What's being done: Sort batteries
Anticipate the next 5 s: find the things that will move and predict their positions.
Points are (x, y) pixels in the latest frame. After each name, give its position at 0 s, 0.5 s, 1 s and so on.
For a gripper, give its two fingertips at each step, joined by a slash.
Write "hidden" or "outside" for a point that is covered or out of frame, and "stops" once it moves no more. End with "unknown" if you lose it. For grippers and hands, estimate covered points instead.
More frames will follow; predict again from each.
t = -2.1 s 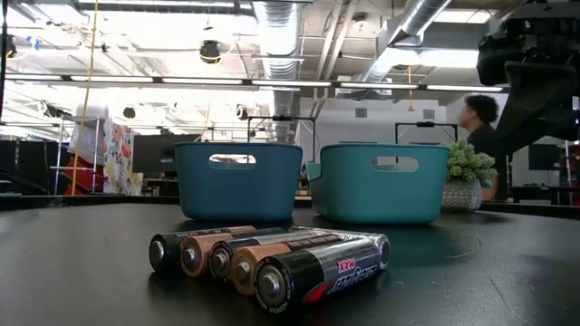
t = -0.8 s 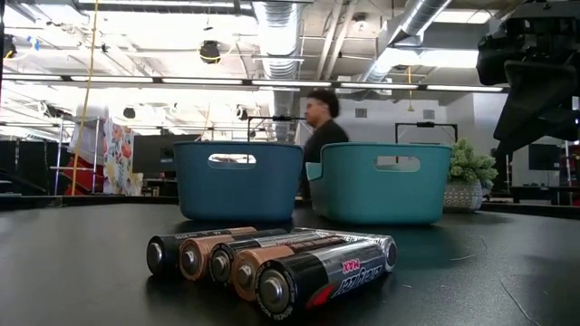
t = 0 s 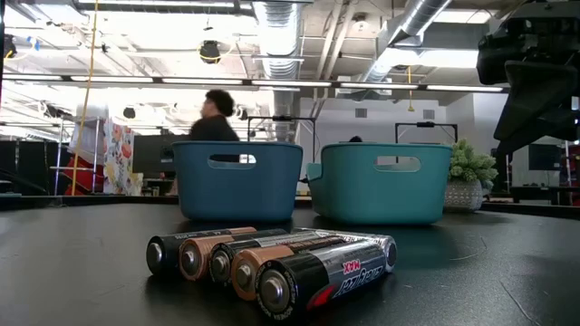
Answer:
dark cylindrical battery: hidden hidden hidden (121, 129) (200, 124) hidden hidden hidden hidden hidden hidden
left gripper: outside outside outside (123, 132)/(132, 129) (203, 126)/(212, 123) (260, 158)/(268, 155) (261, 183)/(270, 180) (258, 186)/(267, 183) (255, 188)/(266, 185) (251, 189)/(266, 186) (253, 157)/(267, 152)
right gripper: (494, 137)/(498, 153) (491, 137)/(496, 152) (488, 133)/(491, 149) (488, 132)/(490, 148) (487, 132)/(489, 148) (487, 131)/(489, 148) (488, 132)/(490, 148) (488, 132)/(490, 148) (485, 133)/(488, 148) (481, 134)/(484, 148) (479, 134)/(482, 149)

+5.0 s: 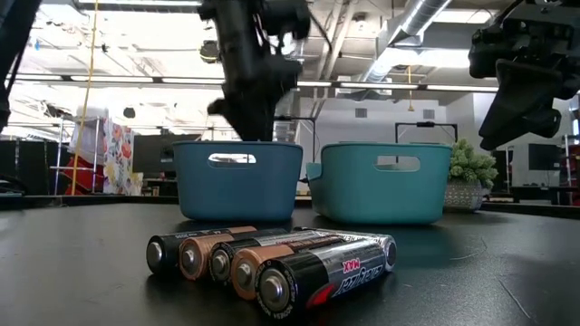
left gripper: (253, 157)/(267, 152) (188, 70)/(197, 61) (89, 36)/(95, 32) outside outside outside outside outside outside outside (133, 91)/(143, 85)

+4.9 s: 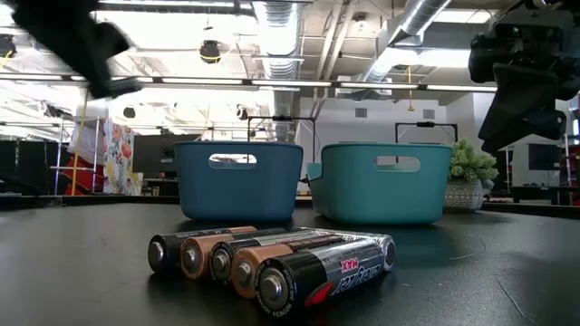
dark cylindrical battery: (116, 88) (284, 64) (374, 109) hidden hidden hidden hidden hidden hidden hidden hidden
left gripper: (98, 97)/(109, 90) (275, 70)/(282, 65) (369, 113)/(377, 109) (362, 176)/(371, 173) (365, 188)/(374, 185) (358, 192)/(378, 187) (349, 173)/(372, 168) (297, 106)/(312, 102) (194, 84)/(201, 81) outside outside
right gripper: (478, 136)/(483, 151) (482, 134)/(486, 149) (482, 134)/(485, 149) (488, 134)/(490, 149) (490, 134)/(491, 149) (488, 134)/(489, 149) (486, 135)/(488, 149) (481, 134)/(485, 150) (478, 135)/(483, 151) (476, 136)/(482, 151) (473, 137)/(479, 152)

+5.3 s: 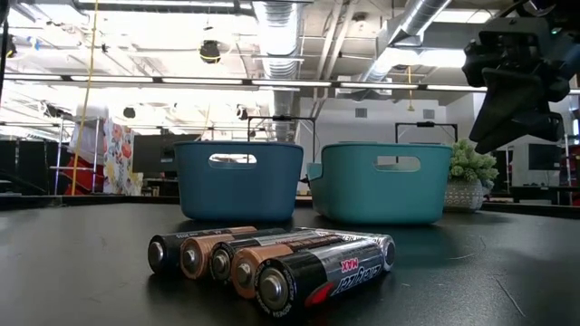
left gripper: outside outside outside outside outside (335, 94)/(343, 91) (352, 127)/(363, 124) (374, 168)/(387, 165) (371, 173)/(388, 169) (334, 111)/(351, 105) (274, 38)/(286, 31)
right gripper: (469, 139)/(477, 152) (469, 139)/(477, 152) (467, 139)/(476, 152) (472, 146)/(481, 158) (488, 164)/(496, 173) (504, 181)/(512, 188) (528, 180)/(538, 185) (554, 173)/(566, 178) (559, 172)/(572, 177) (559, 171)/(572, 175) (555, 165)/(566, 170)

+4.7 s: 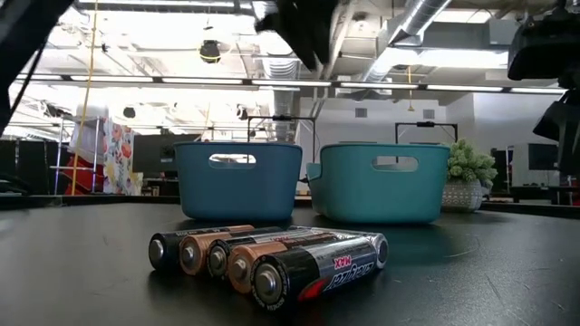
dark cylindrical battery: hidden hidden hidden hidden hidden hidden hidden hidden hidden (147, 115) (272, 109)
left gripper: (313, 72)/(326, 64) (247, 16)/(259, 9) outside outside outside outside outside outside outside (143, 118)/(152, 113) (271, 111)/(280, 106)
right gripper: (559, 170)/(572, 175) (552, 162)/(562, 167) (544, 162)/(554, 167) (542, 162)/(552, 167) (541, 162)/(551, 167) (541, 162)/(551, 167) (530, 163)/(540, 168) (516, 161)/(526, 166) (507, 151)/(517, 156) (504, 148)/(512, 152) (527, 153)/(537, 159)

